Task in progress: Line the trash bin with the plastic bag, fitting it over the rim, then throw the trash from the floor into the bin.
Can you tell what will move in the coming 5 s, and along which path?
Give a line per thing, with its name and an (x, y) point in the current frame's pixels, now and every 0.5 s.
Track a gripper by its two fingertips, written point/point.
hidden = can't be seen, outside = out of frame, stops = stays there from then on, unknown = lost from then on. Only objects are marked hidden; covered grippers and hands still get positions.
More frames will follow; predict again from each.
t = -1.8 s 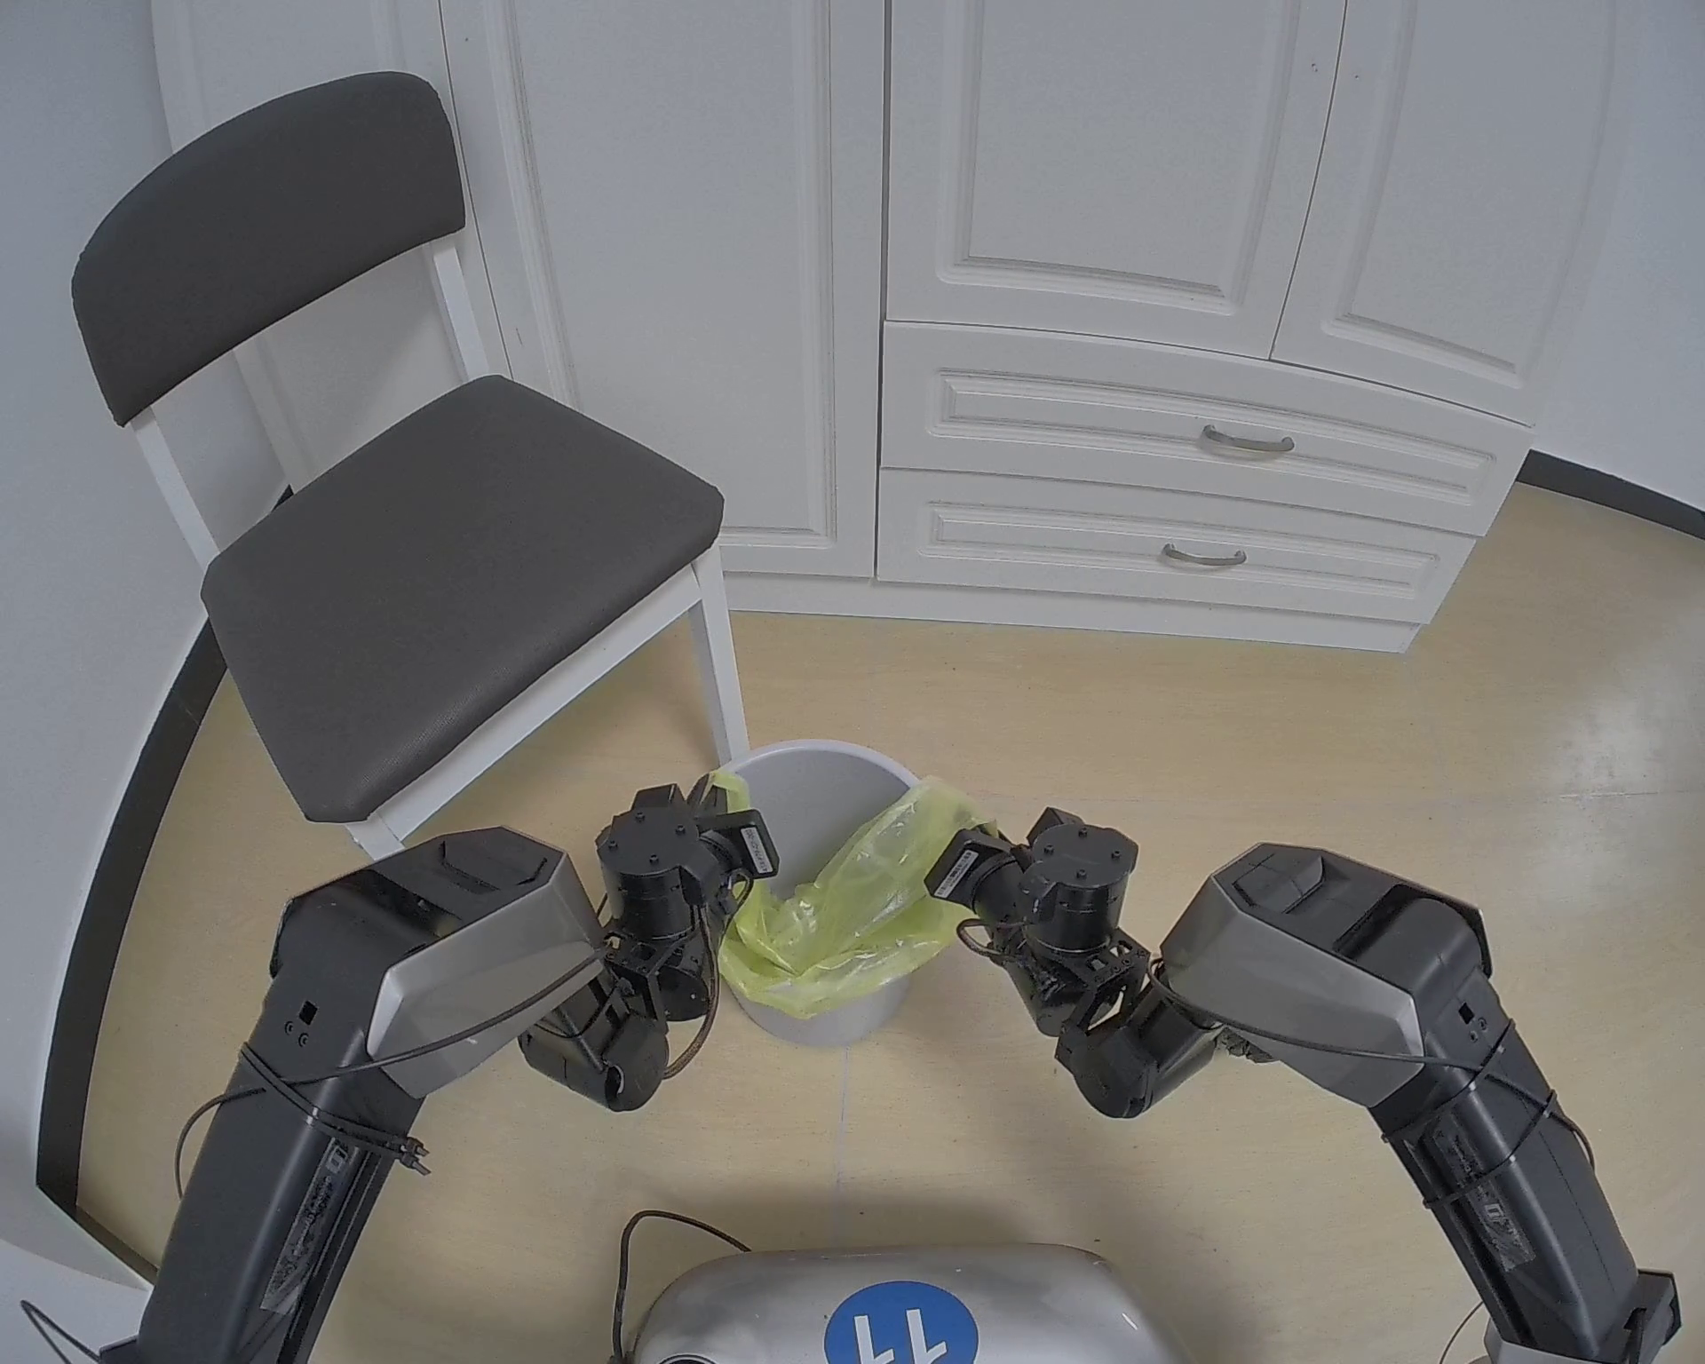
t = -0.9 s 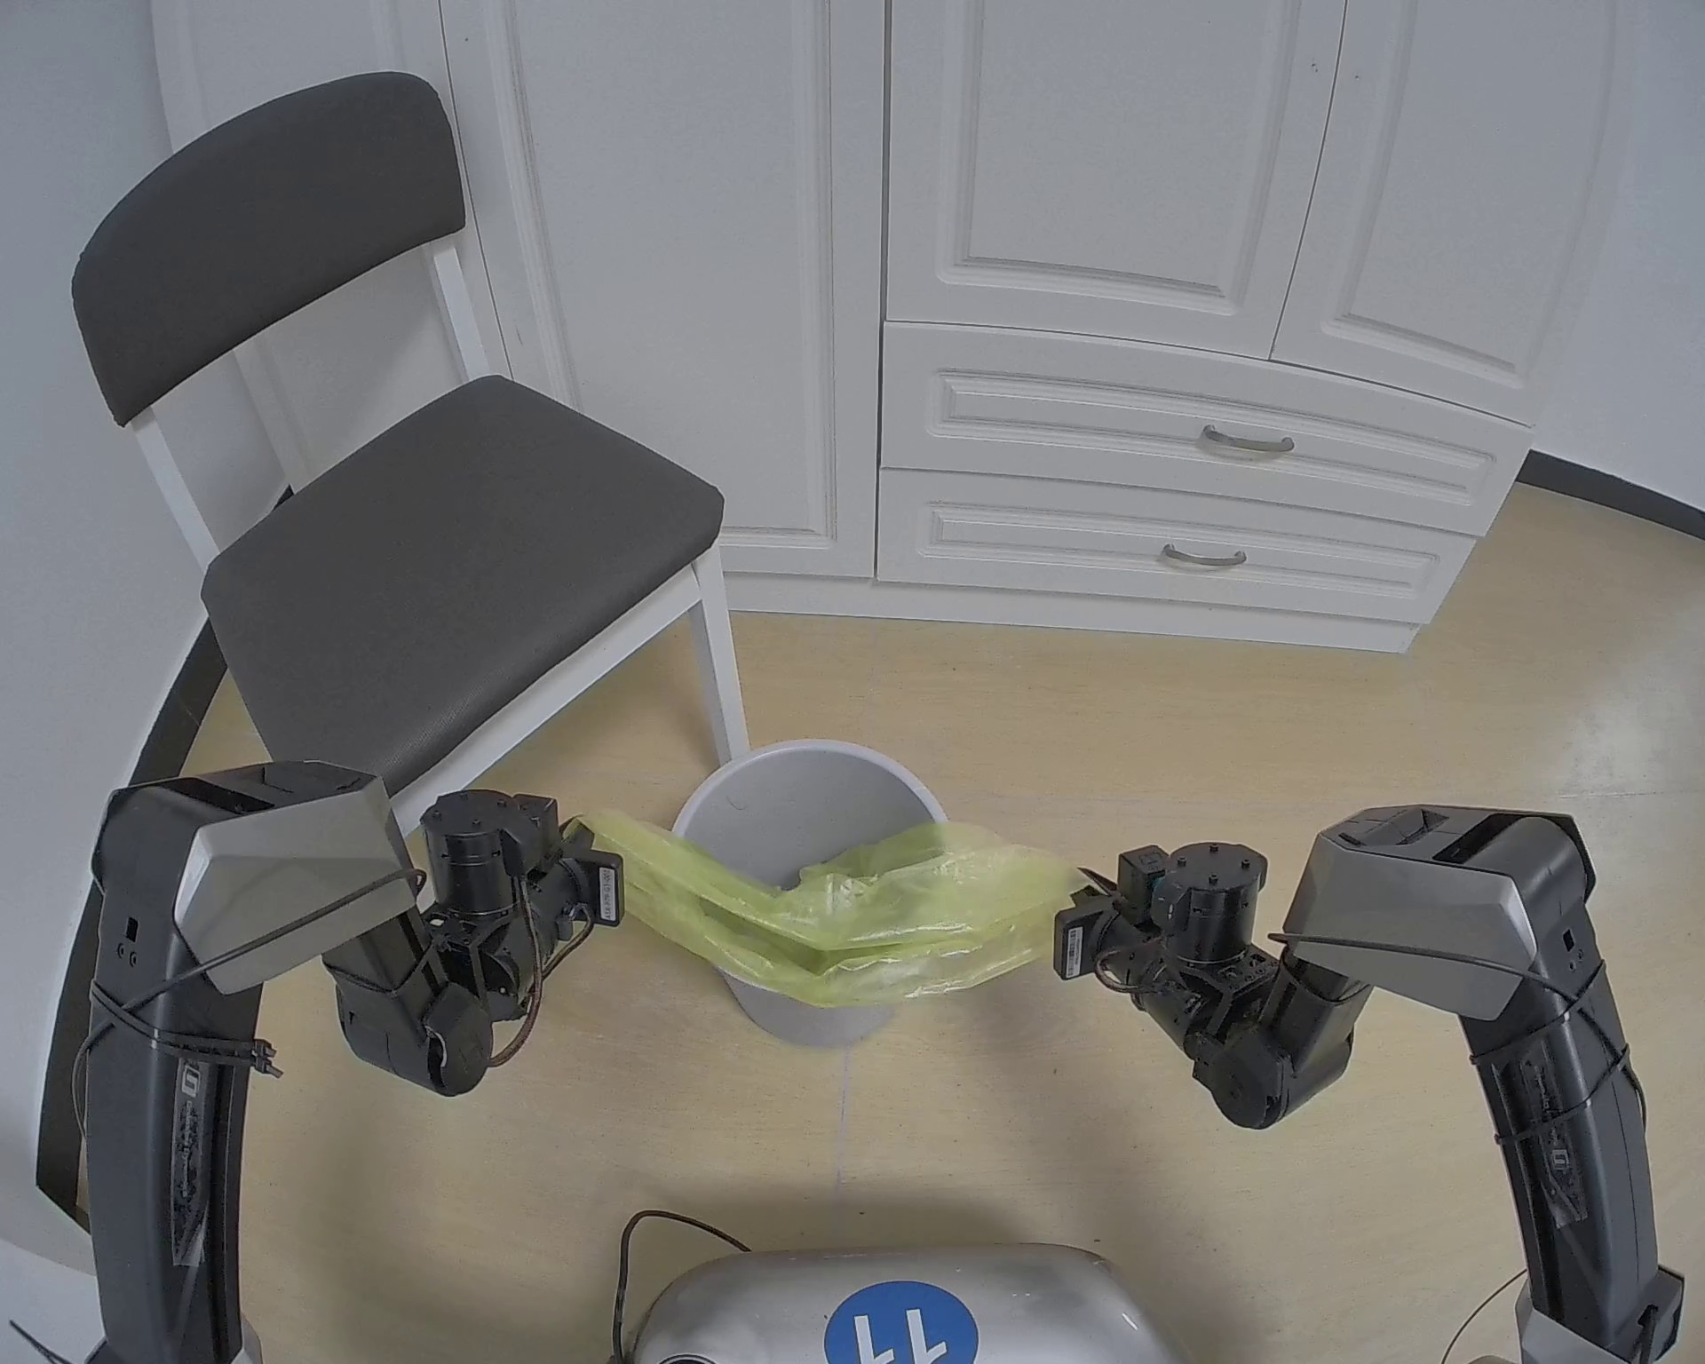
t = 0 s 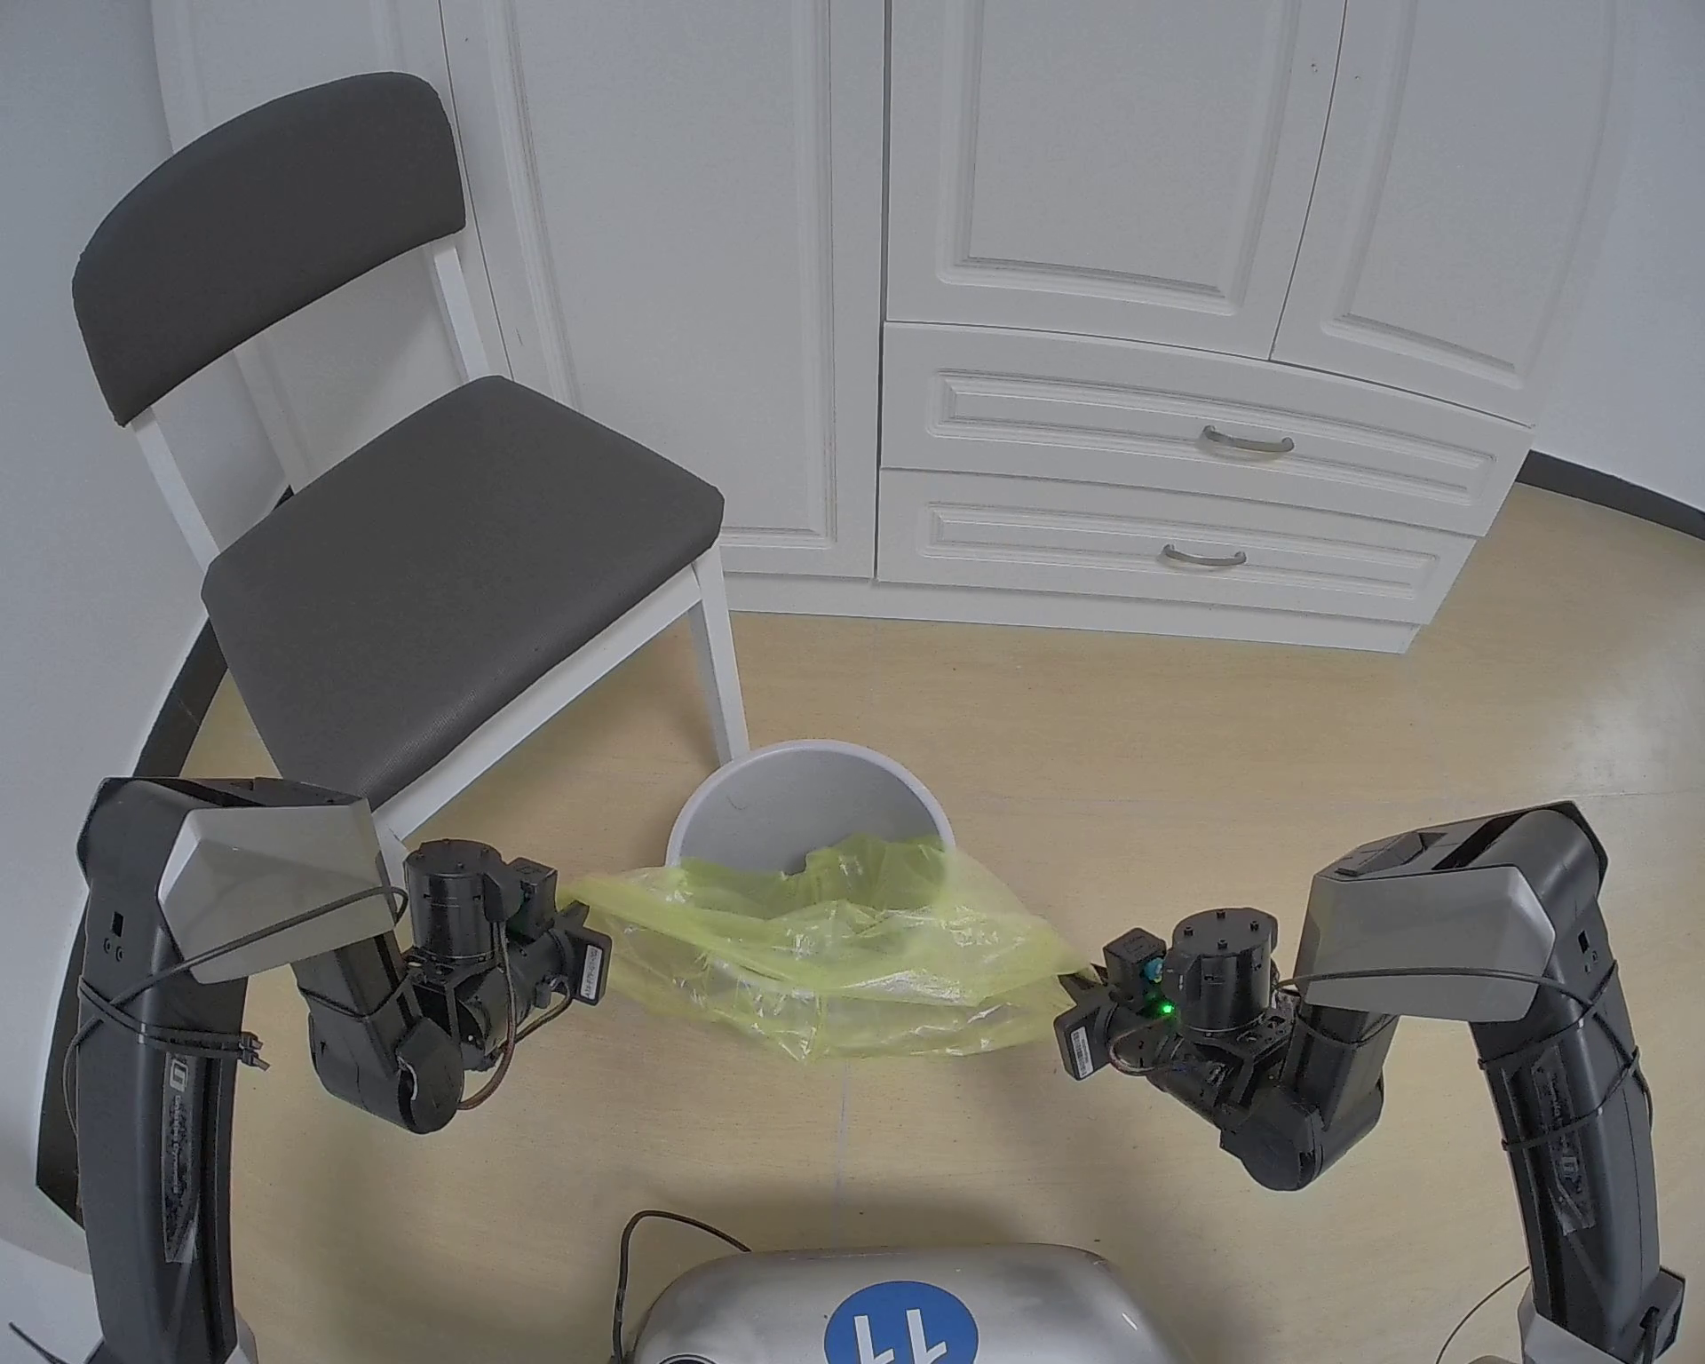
yellow plastic bag: (834, 948) (834, 948) (834, 945) (834, 941) (847, 940) (860, 927) stops
robot's left gripper: (577, 901)/(583, 903) (586, 901)/(592, 903) (589, 905)/(595, 906) (596, 881)/(602, 883) (595, 876)/(601, 877) (579, 892)/(585, 893) (580, 881)/(586, 883) (613, 913)/(619, 915) (624, 926)/(631, 928) (557, 908)/(667, 941) (552, 899)/(664, 931)
robot's right gripper: (1067, 971)/(1072, 968) (1057, 956)/(1062, 953) (1068, 932)/(1074, 929) (1032, 928)/(1109, 897) (1054, 945)/(1134, 895) (1128, 916)/(1189, 875) (1112, 891)/(1189, 851) (955, 922)/(1067, 839) (849, 952)/(952, 854) (849, 979)/(944, 886) (845, 933)/(934, 850)

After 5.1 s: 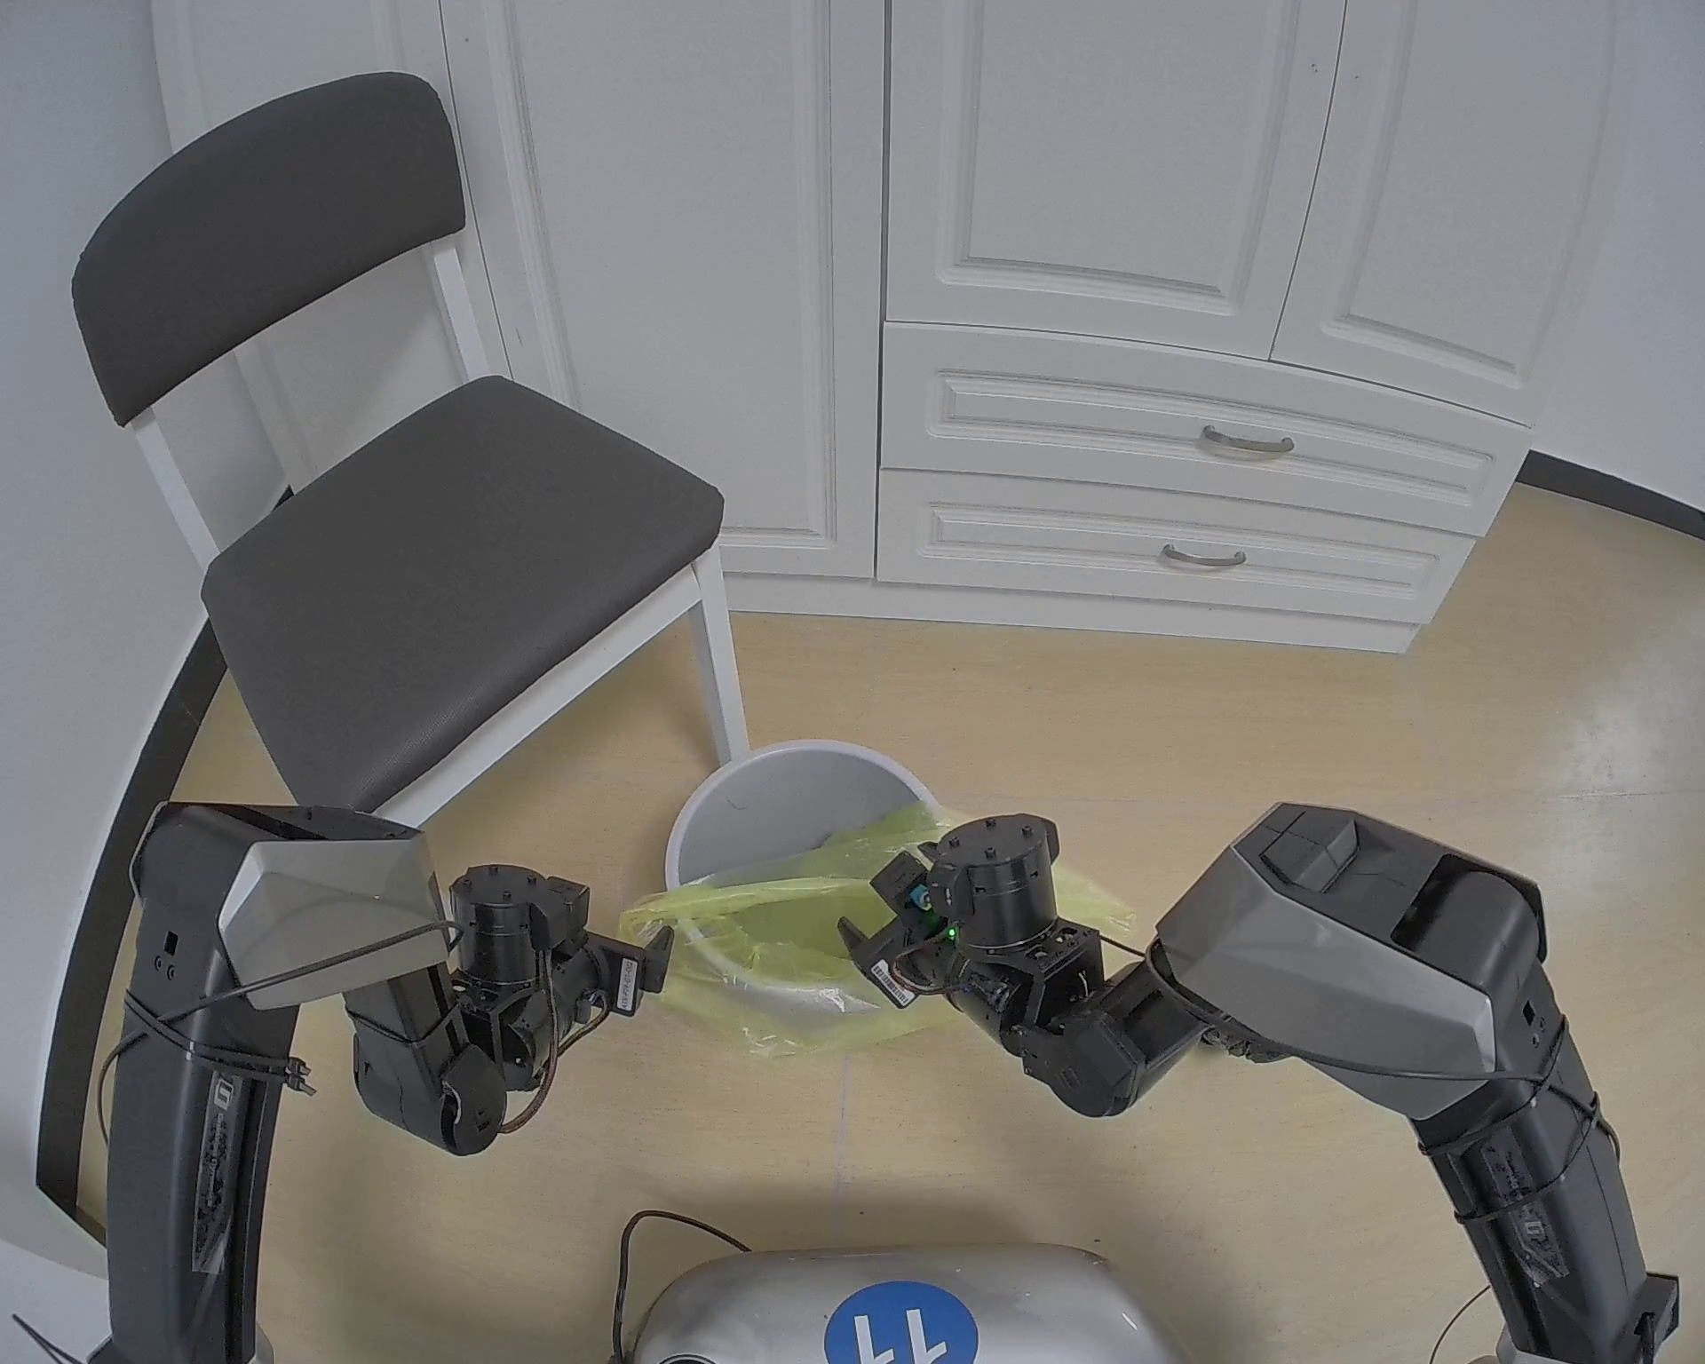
yellow plastic bag: (863, 930) (852, 907) (840, 883) (829, 874) (828, 885) (828, 890) (828, 890) (828, 890) (828, 890) (826, 881) (818, 863)
robot's left gripper: (552, 898)/(663, 930) (552, 884)/(665, 919) (553, 834)/(672, 873) (557, 815)/(680, 858) (565, 812)/(688, 860) (589, 809)/(716, 869) (592, 800)/(724, 862) (584, 828)/(713, 884) (613, 831)/(728, 879) (671, 766)/(697, 774) (679, 704)/(685, 705)
robot's right gripper: (849, 921)/(925, 852) (862, 771)/(868, 767) (815, 751)/(821, 748) (772, 729)/(800, 717) (742, 830)/(860, 766) (865, 952)/(1000, 889) (931, 961)/(1079, 903) (957, 964)/(1103, 909) (977, 952)/(1116, 910) stops

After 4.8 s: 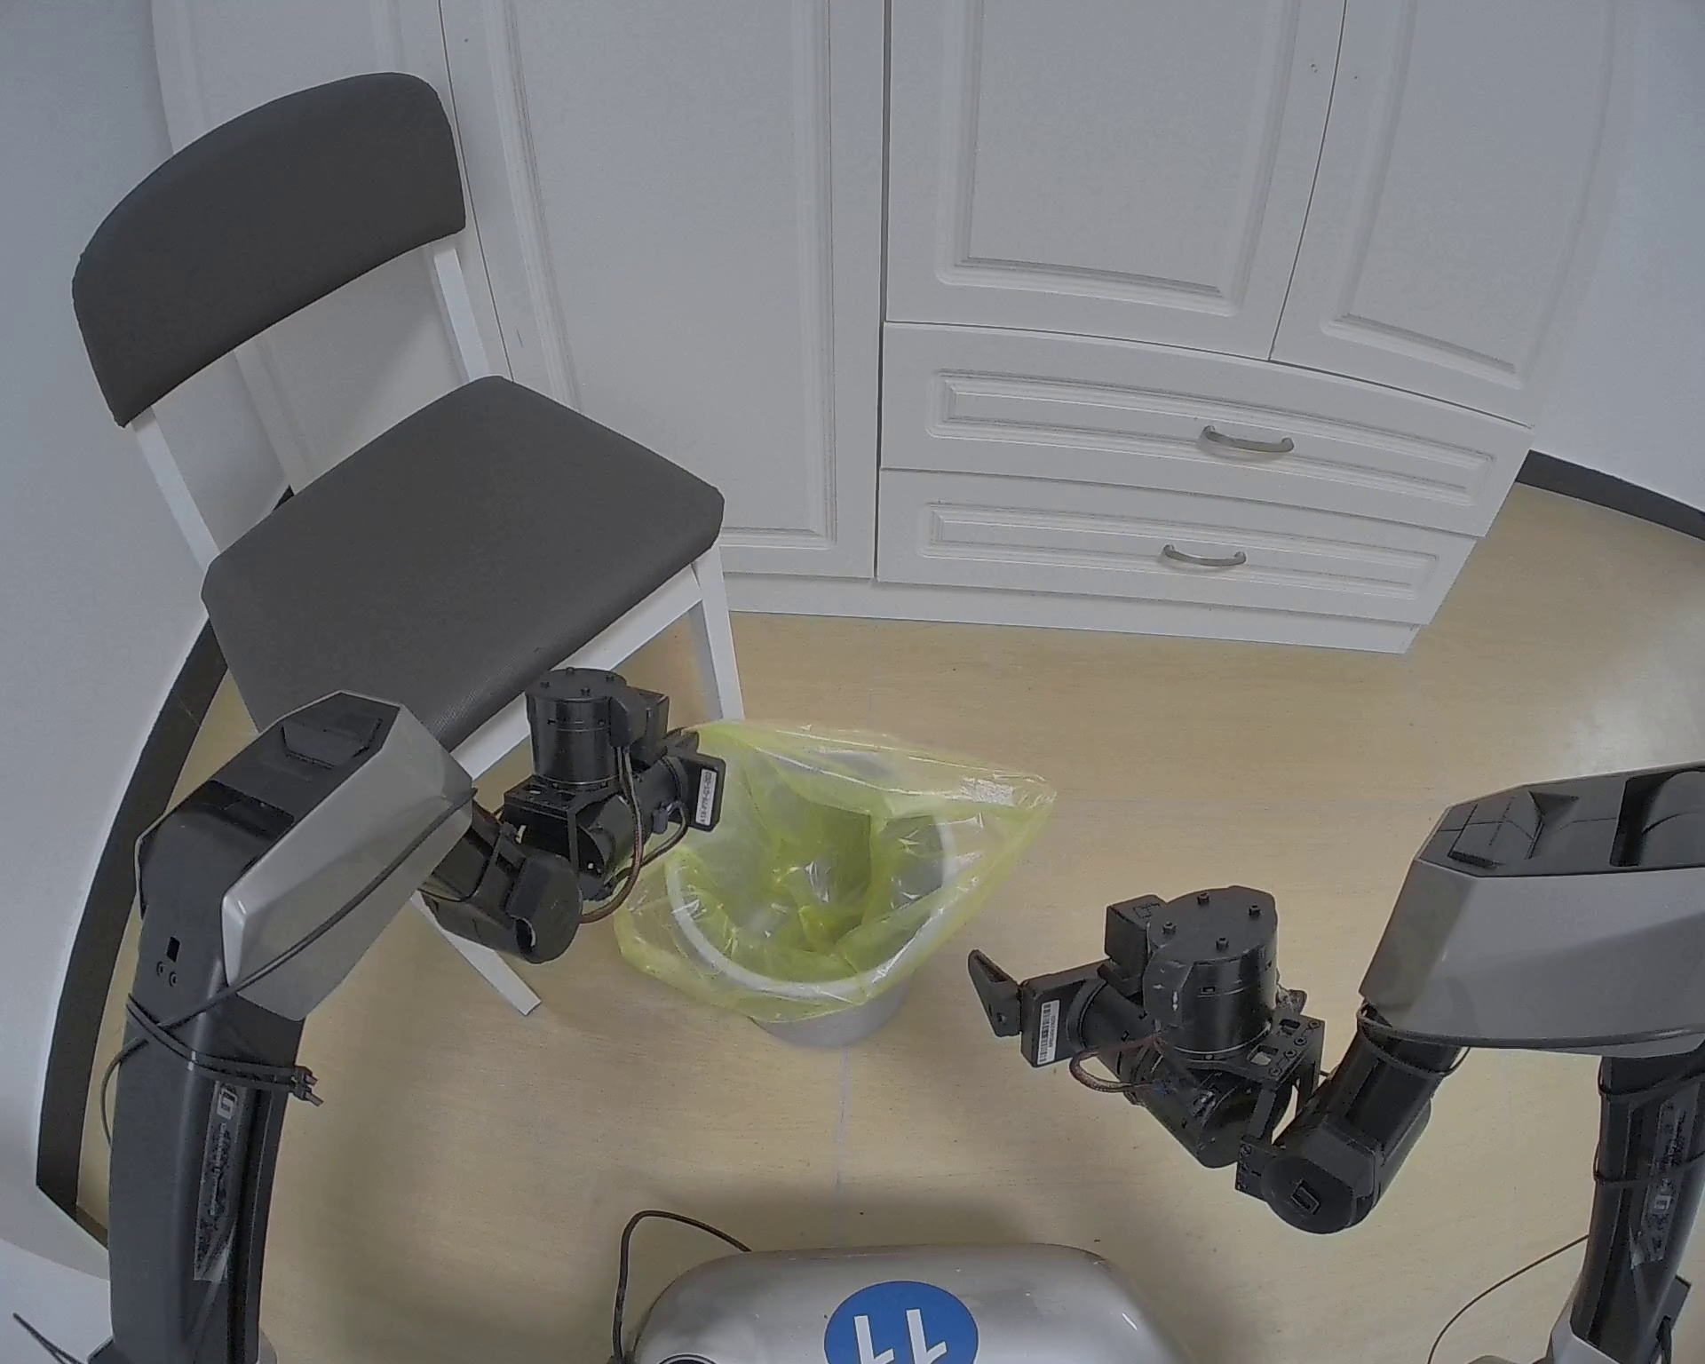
yellow plastic bag: (821, 863) (813, 863) (810, 866) (821, 881) (821, 880) (817, 883) (816, 890) (837, 903) (850, 916) stops
light gray trash bin: (810, 892) (808, 892) (810, 894) (823, 899) (824, 901) (823, 901) (829, 903) (852, 916) stops
robot's left gripper: (683, 735)/(689, 737) (677, 678)/(684, 679) (670, 757)/(676, 757) (690, 788)/(696, 788) (708, 797)/(714, 796) (667, 787)/(673, 785) (671, 812)/(677, 810) (702, 872)/(707, 870) (696, 875)/(702, 873) (666, 852)/(672, 850) (660, 877)/(677, 873)

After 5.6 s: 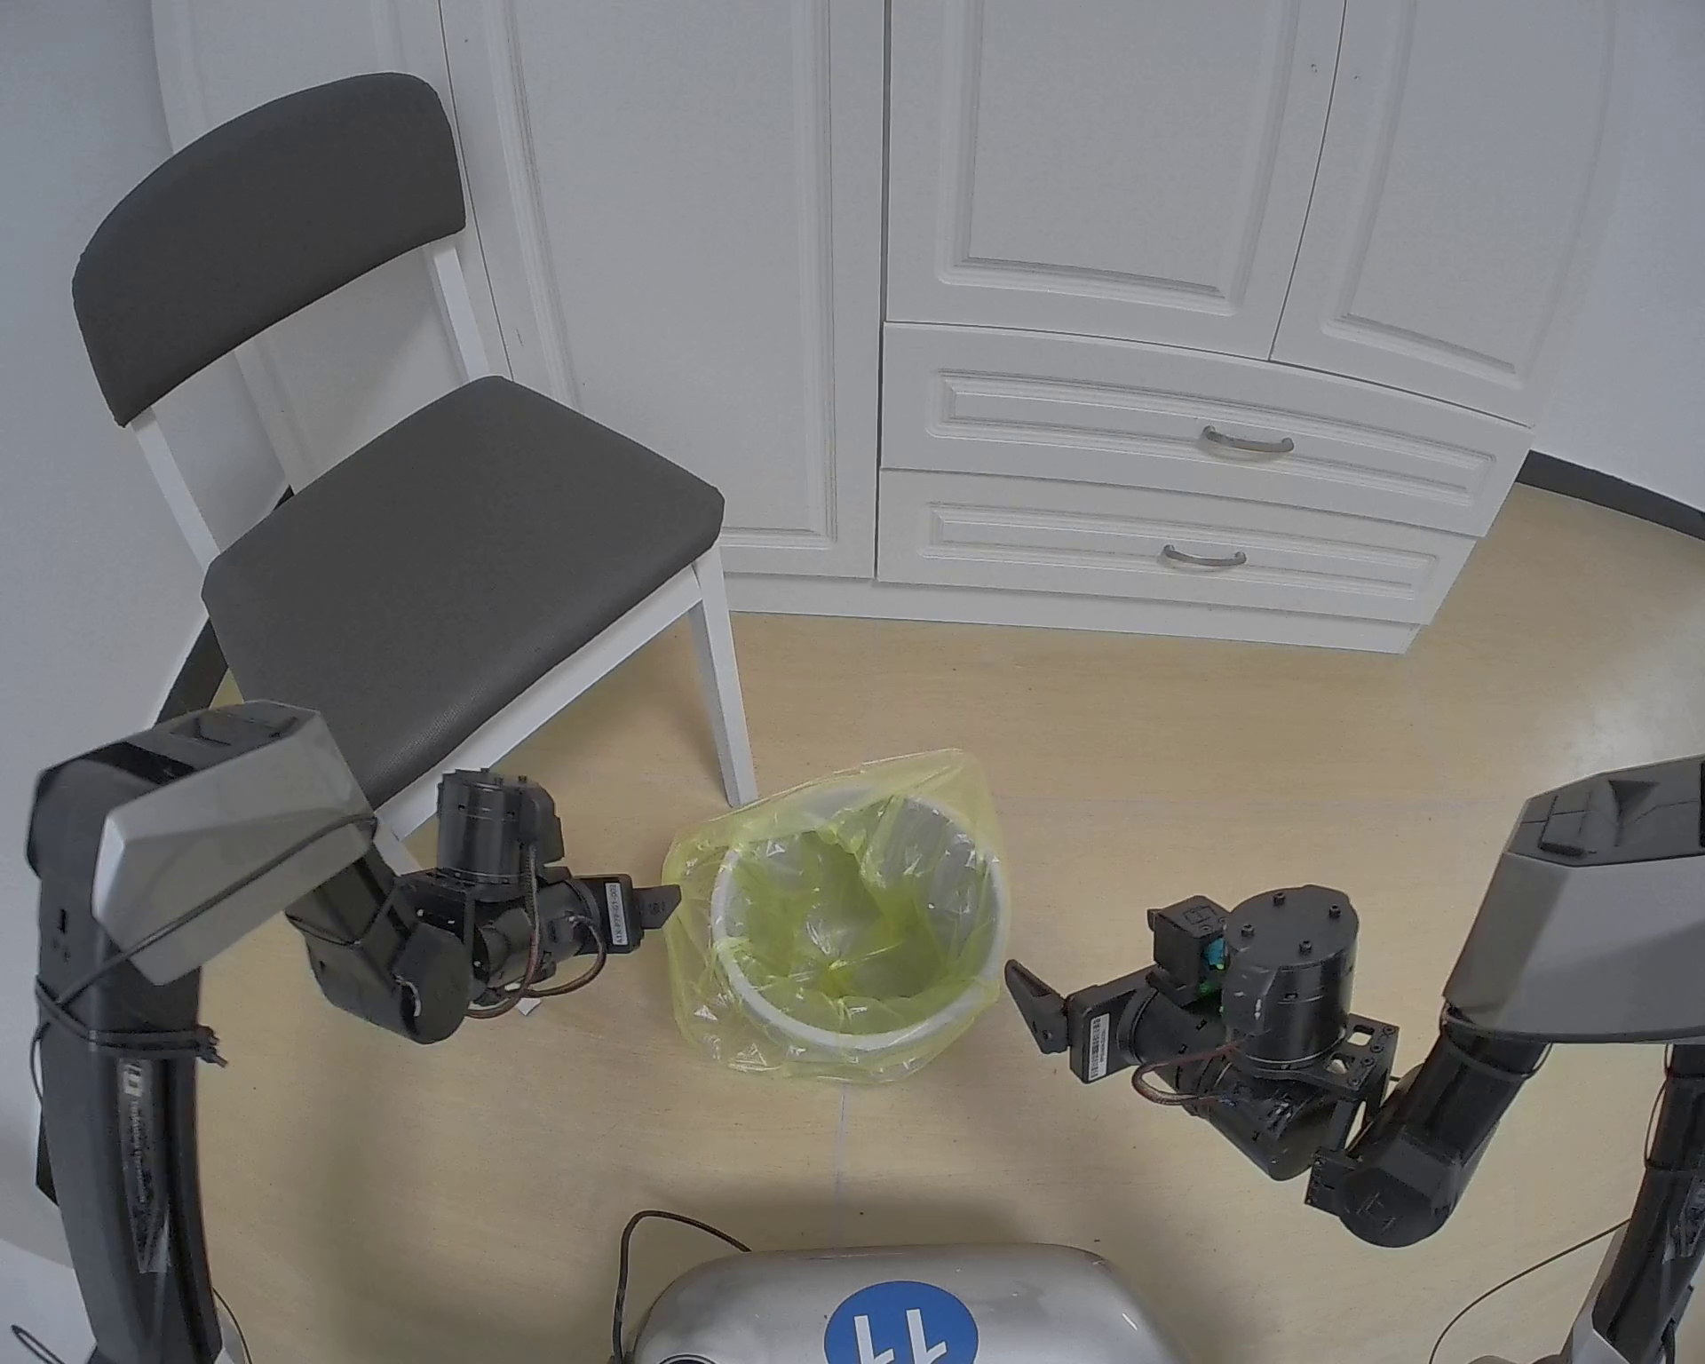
robot's left gripper: (562, 893)/(670, 889) (632, 809)/(752, 865) (717, 786)/(820, 855) (740, 772)/(840, 832) (792, 797)/(798, 800) (783, 701)/(789, 703) (741, 704)/(791, 714) (711, 770)/(817, 796) (676, 771)/(786, 779) (677, 796)/(783, 787) (679, 825)/(780, 812)
robot's right gripper: (1016, 965)/(1150, 917) (1095, 927)/(1233, 867) (1112, 925)/(1247, 862) (1111, 930)/(1244, 864) (1113, 926)/(1247, 860) (1113, 925)/(1246, 859) (1112, 927)/(1245, 862) (1104, 924)/(1236, 861) (1007, 855)/(1140, 821) (911, 737)/(1037, 737) (935, 795)/(1046, 803)

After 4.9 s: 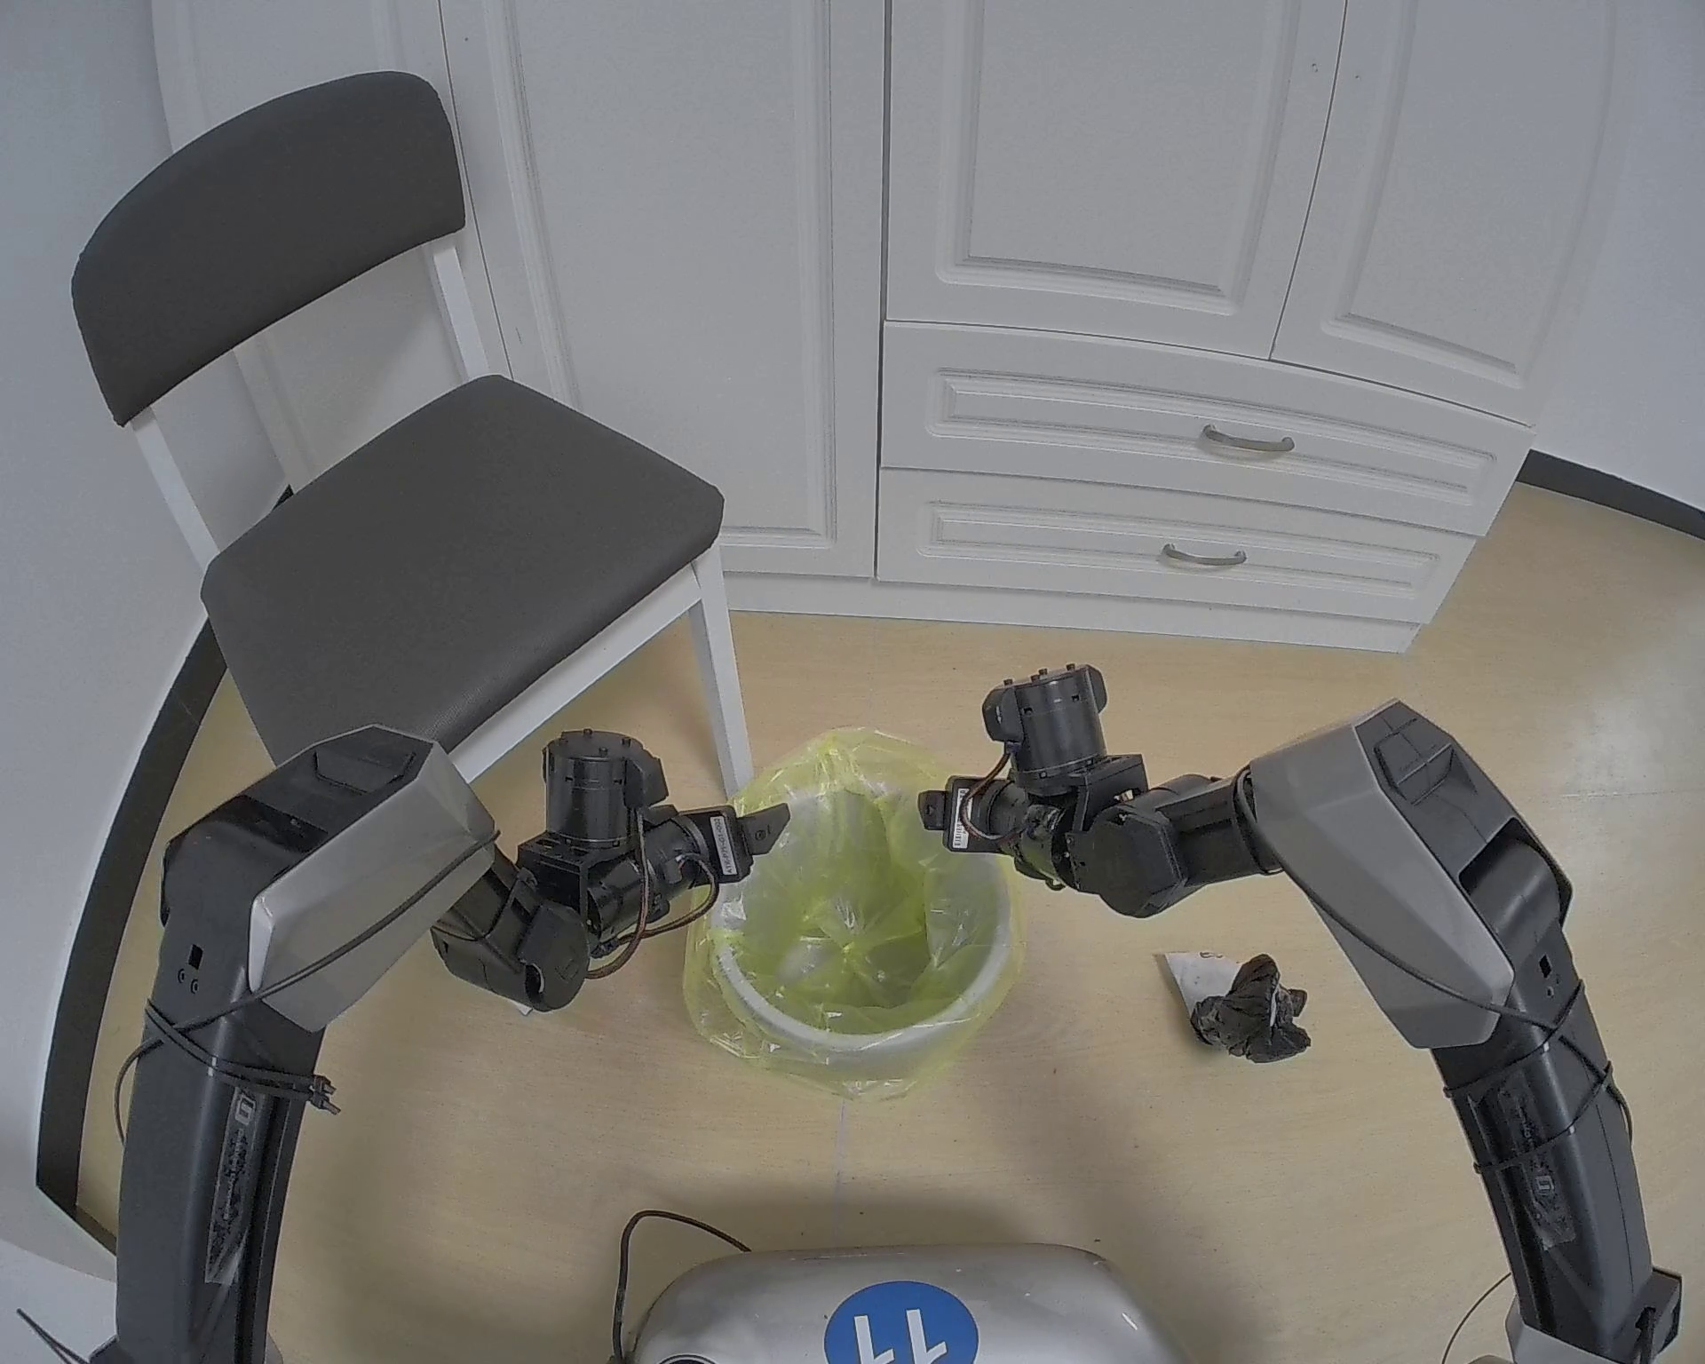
robot's left gripper: (679, 822)/(780, 809) (653, 818)/(751, 802) (641, 812)/(737, 795) (647, 822)/(742, 805) (633, 825)/(727, 807) (634, 819)/(729, 801) (635, 801)/(734, 787) (635, 784)/(735, 771) stops
robot's right gripper: (930, 799)/(1042, 803) (953, 792)/(1061, 803) (962, 782)/(1067, 795) (993, 820)/(1092, 837) (1002, 848)/(1099, 864) (1030, 806)/(1136, 814) (885, 885)/(1012, 846) (792, 905)/(909, 866) (809, 914)/(919, 888) (869, 980)/(979, 937) (889, 1024)/(997, 965)

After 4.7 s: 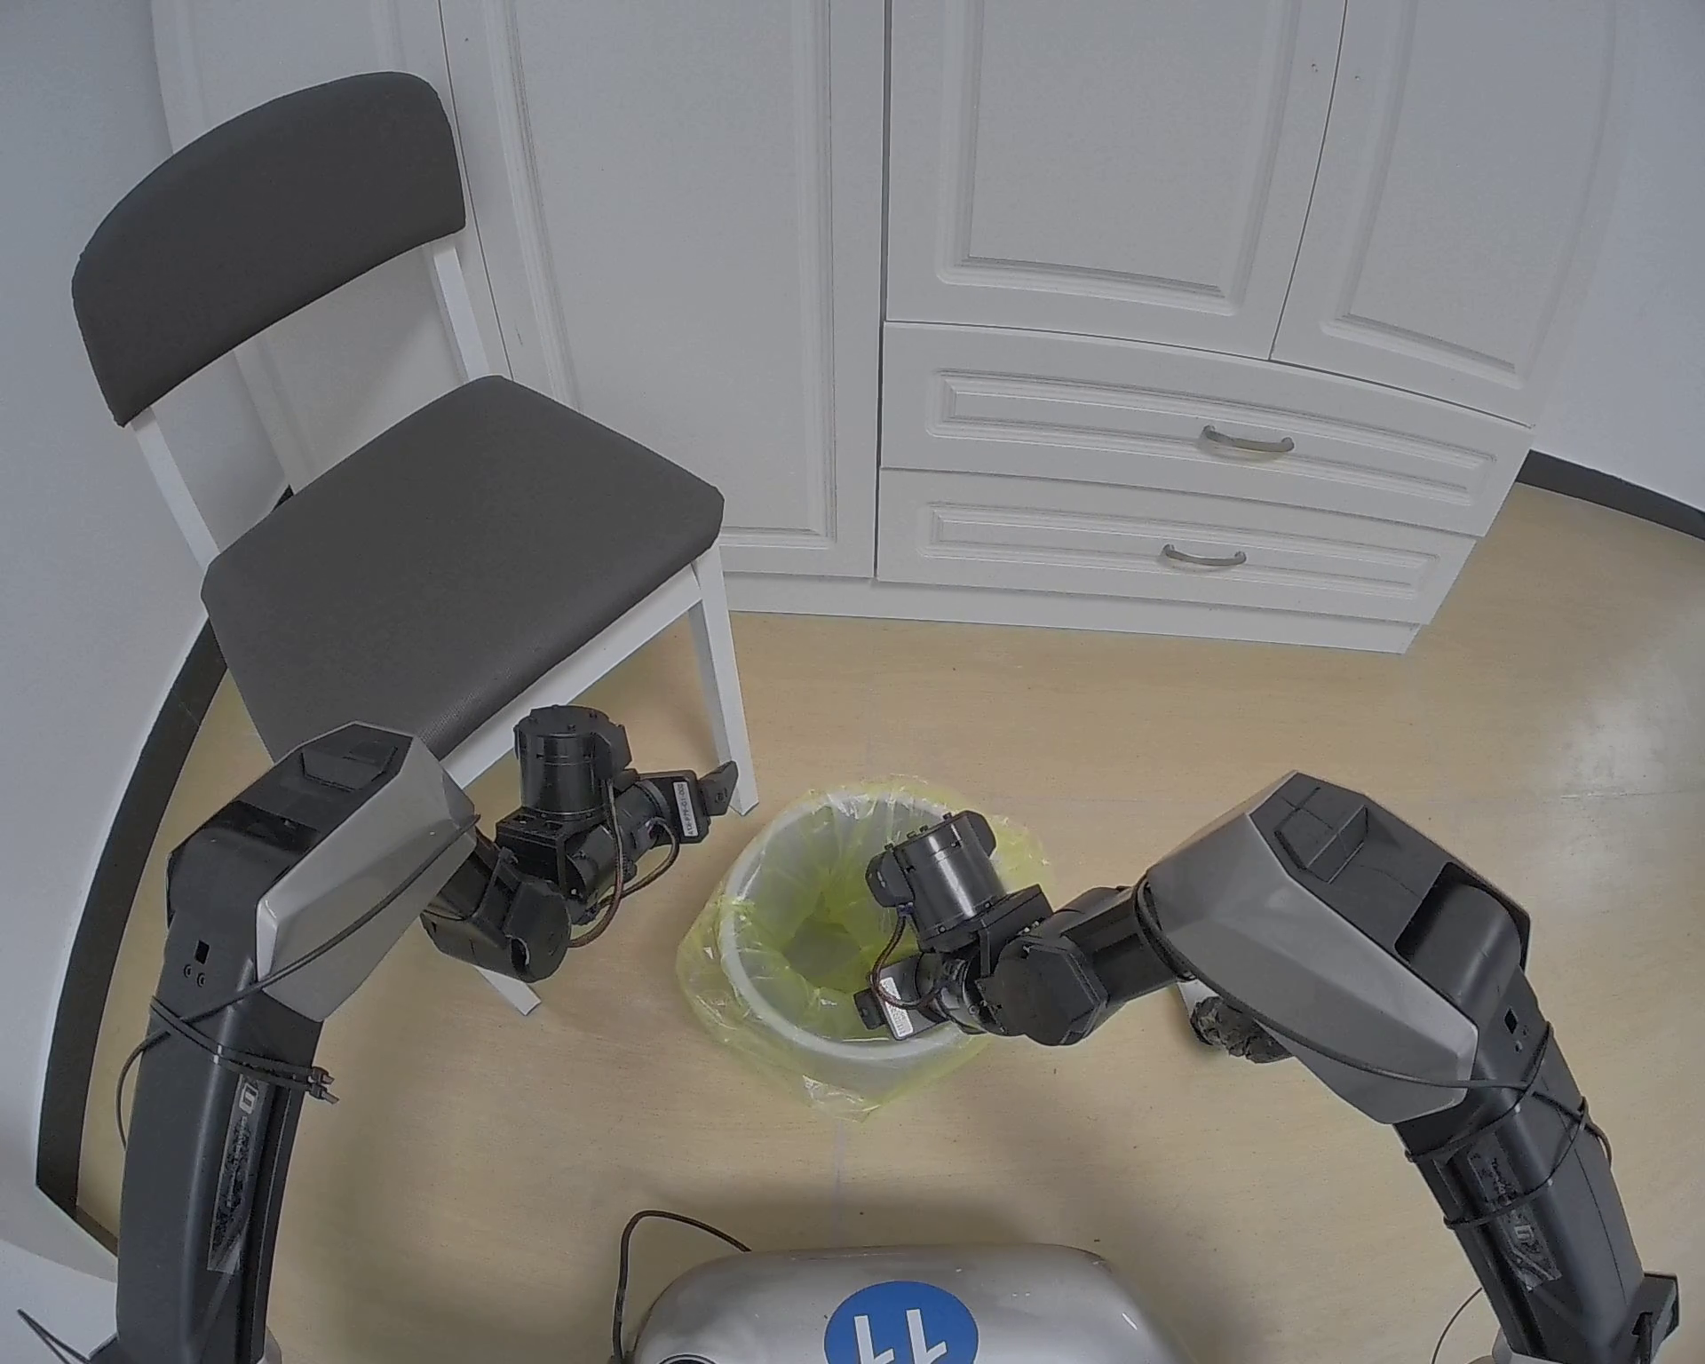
yellow plastic bag: (863, 943) (858, 943) (852, 929) (847, 915) (842, 901) (845, 924) (848, 925) (854, 927) stops
robot's left gripper: (625, 776)/(728, 767) (624, 783)/(727, 778) (623, 788)/(727, 785) (619, 787)/(723, 783) (603, 809)/(708, 817) (591, 855)/(695, 889) (585, 915)/(682, 961) (603, 909)/(691, 956) (629, 878)/(704, 935) (652, 881)/(731, 929) (607, 908)/(696, 952)
robot's right gripper: (873, 993)/(982, 944) (907, 1052)/(1014, 983) (918, 1113)/(1023, 1033) (886, 1053)/(991, 991) (880, 1014)/(987, 965) (918, 1078)/(1027, 1024) (947, 1055)/(1064, 1003) (1027, 983)/(1147, 947) (1096, 940)/(1206, 925) (1128, 930)/(1233, 922) (1158, 925)/(1265, 911)

